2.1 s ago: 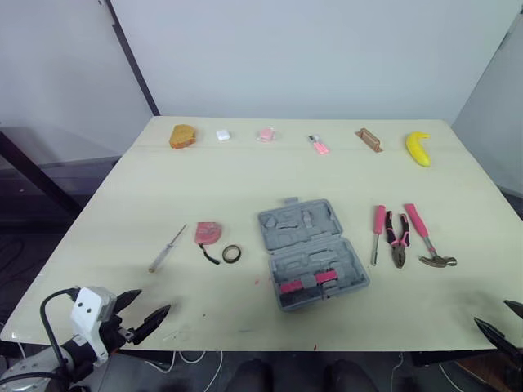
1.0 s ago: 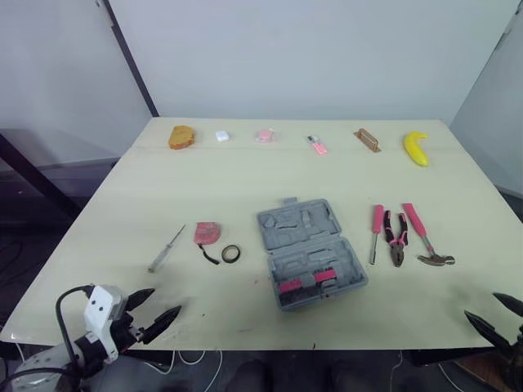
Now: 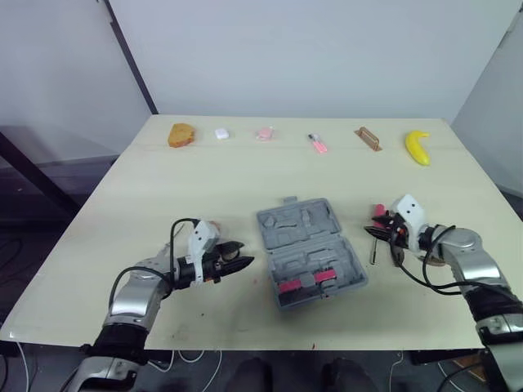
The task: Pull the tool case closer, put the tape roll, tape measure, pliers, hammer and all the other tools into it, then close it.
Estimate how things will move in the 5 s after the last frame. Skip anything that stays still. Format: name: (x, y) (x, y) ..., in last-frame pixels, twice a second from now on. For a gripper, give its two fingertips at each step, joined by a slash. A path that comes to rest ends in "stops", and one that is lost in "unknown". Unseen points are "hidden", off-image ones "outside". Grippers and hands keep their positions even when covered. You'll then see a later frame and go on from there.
grey tool case: (311, 254) (311, 254) (310, 254) (308, 257) (310, 267) (312, 282) (311, 287) (309, 288) (308, 289) (308, 290) (308, 295)
left gripper: (244, 244)/(255, 257) (259, 254)/(261, 256) (264, 254)/(265, 256) (267, 254)/(267, 256) (269, 259)/(269, 261) (272, 268)/(272, 270) (271, 273)/(271, 276) (269, 276)/(269, 278) (268, 277)/(268, 280) (268, 278)/(268, 281) (266, 283)/(266, 286)
right gripper: (364, 228)/(372, 218) (347, 231)/(348, 229) (339, 236)/(340, 234) (338, 241)/(339, 239) (342, 257)/(343, 256) (348, 276)/(349, 274) (348, 281)/(349, 279) (345, 280)/(346, 278) (344, 280)/(345, 278) (344, 281)/(345, 278) (344, 286)/(345, 283)

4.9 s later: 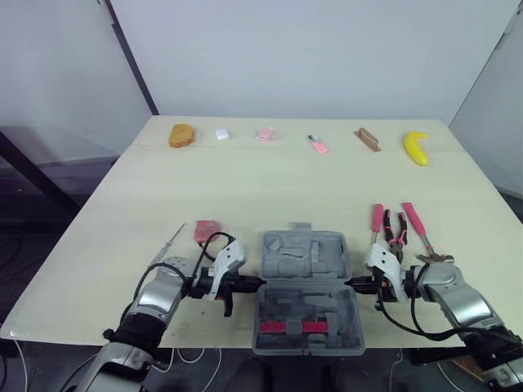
grey tool case: (307, 293) (309, 305) (310, 309) stops
left gripper: (266, 281)/(266, 283) (266, 293)/(266, 296) (266, 297)/(266, 299) (266, 298)/(266, 300) (266, 298)/(266, 301) (266, 298)/(266, 301) (231, 283)/(232, 286) (165, 287)/(172, 293) (132, 298)/(158, 316) (173, 265)/(188, 296) (205, 245)/(207, 283)
right gripper: (344, 284)/(345, 282) (346, 292)/(346, 290) (347, 298)/(348, 296) (348, 300)/(348, 298) (348, 301)/(349, 299) (355, 302)/(355, 300) (397, 278)/(398, 275) (467, 295)/(475, 290) (478, 314)/(507, 298) (438, 301)/(458, 275) (389, 285)/(398, 247)

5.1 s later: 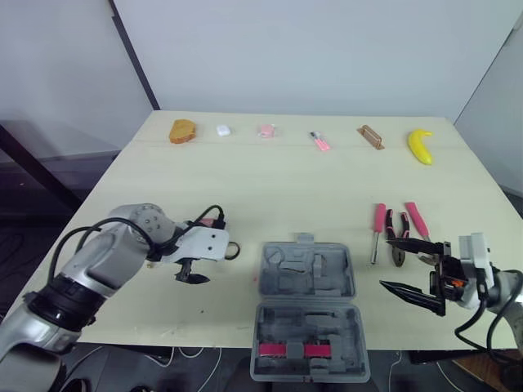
black tape roll: (231, 253) hidden hidden hidden (281, 240) (282, 249) (277, 254) stops
left gripper: (212, 242)/(210, 280) (225, 244)/(217, 275) (231, 246)/(225, 269) (235, 241)/(232, 253) (279, 237)/(275, 248) (291, 247)/(285, 259) (287, 252)/(279, 265) (285, 247)/(278, 260) (284, 249)/(276, 261) (285, 245)/(273, 270) (288, 241)/(274, 273)
right gripper: (379, 282)/(386, 241) (371, 287)/(376, 245) (367, 288)/(372, 245) (368, 293)/(372, 247) (384, 292)/(389, 248) (394, 293)/(399, 251) stops

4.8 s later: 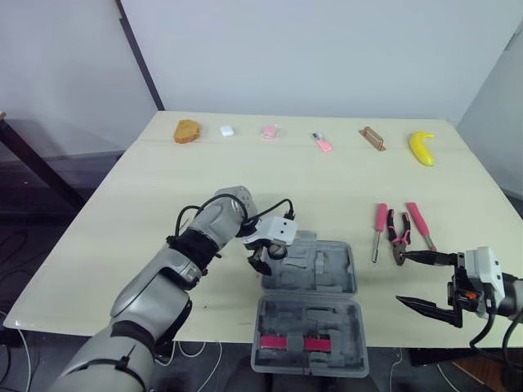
left gripper: (286, 243)/(271, 275) (290, 238)/(279, 269) (293, 236)/(287, 263) (293, 242)/(294, 254) (293, 236)/(294, 248) (290, 242)/(292, 254) (285, 229)/(288, 240) (222, 251)/(228, 259) (194, 259)/(207, 266) (190, 259)/(211, 265) (186, 258)/(216, 265)
right gripper: (395, 296)/(400, 255) (395, 296)/(399, 255) (393, 296)/(398, 254) (388, 293)/(396, 254) (381, 293)/(392, 255) (379, 290)/(389, 251) (375, 282)/(386, 243) (405, 282)/(423, 254) (416, 281)/(437, 256) (415, 279)/(437, 252) (413, 277)/(436, 248)

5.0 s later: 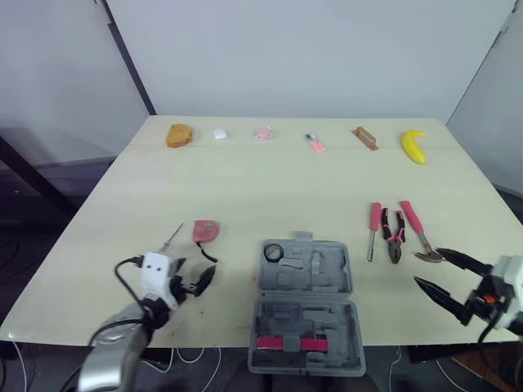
pink tape measure: (208, 232) (210, 229) (211, 228) (206, 246) (216, 287) (217, 294) (217, 297) (218, 298) (226, 292) (238, 282) (250, 272)
left gripper: (186, 258)/(216, 265) (197, 244)/(219, 248) (205, 239)/(210, 239) (208, 256)/(213, 256) (217, 305)/(222, 305) (209, 313)/(226, 328) (200, 290)/(222, 320) (208, 282)/(229, 312) (224, 276)/(238, 306) (241, 266)/(246, 298) (259, 256)/(255, 290)
right gripper: (413, 277)/(436, 248) (396, 275)/(415, 241) (387, 275)/(404, 238) (384, 286)/(396, 246) (382, 311)/(384, 262) (382, 311)/(384, 263) (382, 309)/(385, 262) (380, 307)/(384, 259) (376, 304)/(380, 259) (370, 302)/(376, 259) (364, 299)/(372, 260)

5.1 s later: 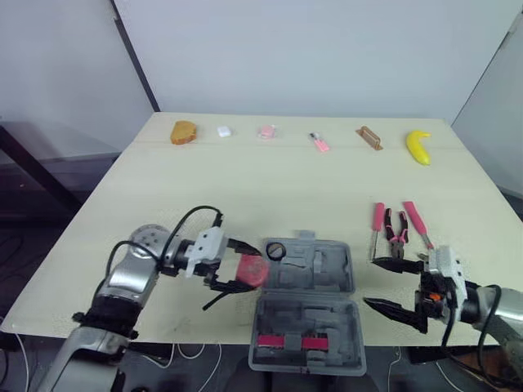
pink tape measure: (253, 270) (313, 248) (332, 237) (343, 249) (366, 280) (384, 306) stops
left gripper: (262, 254)/(257, 288) (323, 232)/(316, 267) (341, 222)/(334, 258) (332, 226)/(326, 265) (304, 242)/(296, 286) (281, 255)/(271, 304) (279, 257)/(269, 307) (277, 256)/(267, 308) (274, 255)/(265, 307) stops
right gripper: (363, 299)/(371, 261) (329, 264)/(337, 252) (317, 242)/(319, 248) (332, 252)/(336, 256) (357, 282)/(360, 286) (380, 307)/(386, 308) (400, 307)/(414, 298) (398, 311)/(411, 293) (390, 316)/(400, 291) (383, 322)/(389, 288) (380, 322)/(387, 286)

